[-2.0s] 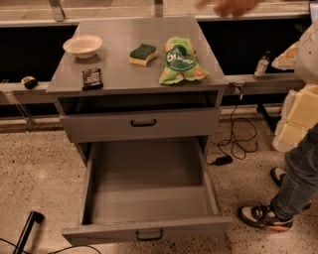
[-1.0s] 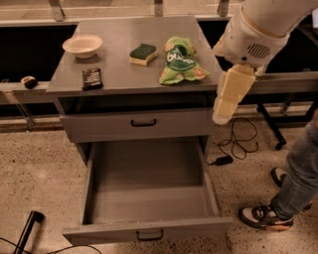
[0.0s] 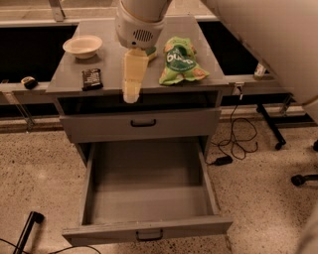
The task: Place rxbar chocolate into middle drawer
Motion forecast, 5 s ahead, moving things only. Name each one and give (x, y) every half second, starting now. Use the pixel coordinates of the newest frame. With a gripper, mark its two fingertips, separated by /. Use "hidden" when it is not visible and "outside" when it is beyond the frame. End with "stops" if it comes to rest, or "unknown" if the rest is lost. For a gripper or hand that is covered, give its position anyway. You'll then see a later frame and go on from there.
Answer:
black rxbar chocolate bar: (92, 79) (92, 79) (92, 79) (92, 79) (92, 79) (91, 79) (89, 79) (102, 56) (116, 32) (124, 32) (117, 59)
robot gripper: (130, 101)/(118, 39) (119, 92)/(117, 41) (105, 90)/(110, 48) (96, 93)/(101, 55) (88, 97)/(92, 61) (82, 96)/(83, 67) (79, 92)/(79, 72) (91, 58)/(92, 49) (103, 28)/(105, 24) (112, 26)/(113, 22) (105, 54)/(106, 49)

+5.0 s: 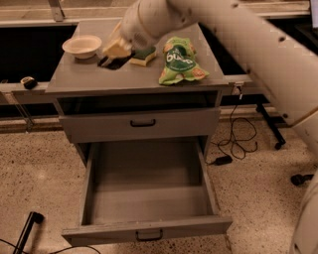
black rxbar chocolate bar: (117, 59) (113, 75) (113, 81) (111, 118) (115, 134) (123, 155) (128, 169) (128, 169) (129, 172) (129, 174) (133, 178)
robot gripper: (105, 54)/(106, 49) (100, 69)/(101, 65) (102, 76)/(102, 72) (106, 115)/(106, 111) (113, 131)/(112, 127) (122, 152)/(122, 148) (129, 167)/(129, 163) (129, 168)/(129, 164) (129, 171)/(128, 167) (129, 173)/(129, 169) (133, 177)/(132, 173)

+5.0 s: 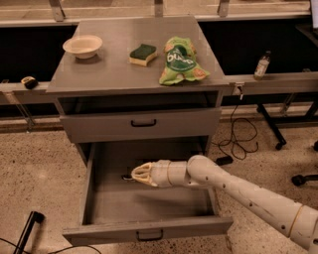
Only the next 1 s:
black rxbar chocolate bar: (133, 178) (137, 181) (141, 185)
robot gripper: (133, 177)/(132, 173) (138, 180)/(137, 176) (143, 184)/(142, 180)

